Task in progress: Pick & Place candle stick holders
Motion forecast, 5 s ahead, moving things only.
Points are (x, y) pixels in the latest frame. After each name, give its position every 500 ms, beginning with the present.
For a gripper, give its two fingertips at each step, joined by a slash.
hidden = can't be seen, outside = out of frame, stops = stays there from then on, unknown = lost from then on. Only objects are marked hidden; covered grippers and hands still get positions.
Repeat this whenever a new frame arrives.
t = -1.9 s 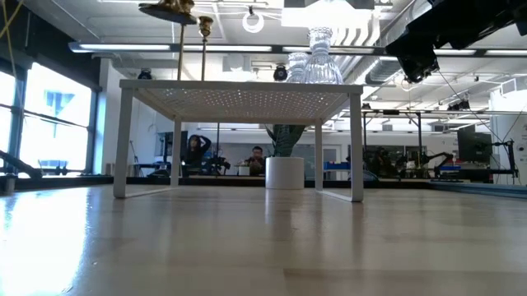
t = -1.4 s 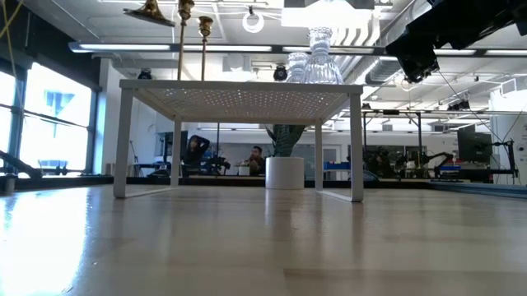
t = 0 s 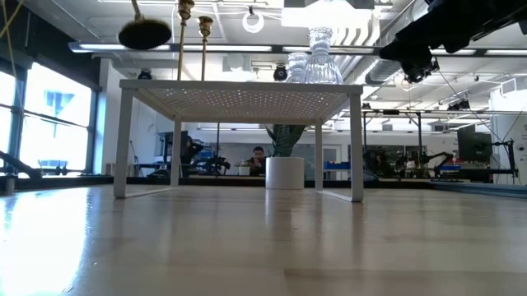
tall brass candlestick holder: (142, 22) (167, 5) (173, 39) (166, 43) (168, 43) stops
robot's left gripper: outside outside outside (176, 9)/(176, 9) (184, 29)/(184, 27) (186, 21)/(188, 14) (186, 20)/(188, 8) (178, 17)/(178, 2) outside outside outside
robot's right gripper: (395, 40)/(379, 54) (389, 40)/(375, 53) (394, 43)/(379, 57) (390, 46)/(377, 58) (392, 44)/(378, 58) (393, 47)/(380, 61) (393, 48)/(380, 62) (393, 48)/(379, 62) (398, 45)/(382, 59) (394, 44)/(381, 55) outside

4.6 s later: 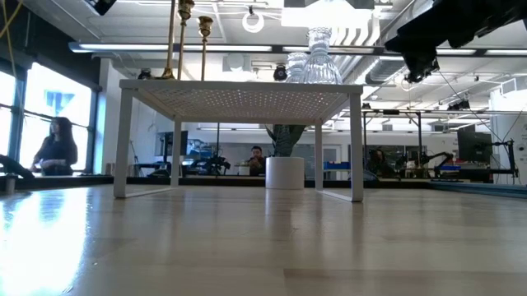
robot's left gripper: outside outside outside outside (100, 15)/(100, 15) (96, 27)/(96, 27) (95, 29)/(95, 29) (95, 28)/(95, 28) (95, 28)/(95, 28) (101, 50)/(101, 50) (99, 57)/(99, 57)
robot's right gripper: (395, 38)/(384, 49) outside outside outside outside (447, 14)/(447, 14) (442, 27)/(442, 27) (434, 48)/(434, 48) (435, 62)/(435, 62) stops

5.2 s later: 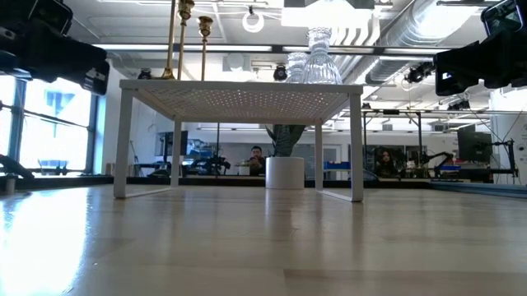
robot's left gripper: (103, 53)/(103, 53) (121, 65)/(121, 65) (114, 63)/(114, 63) (113, 63)/(113, 63) (113, 63)/(113, 63) (129, 73)/(129, 73) (137, 80)/(137, 80) stops

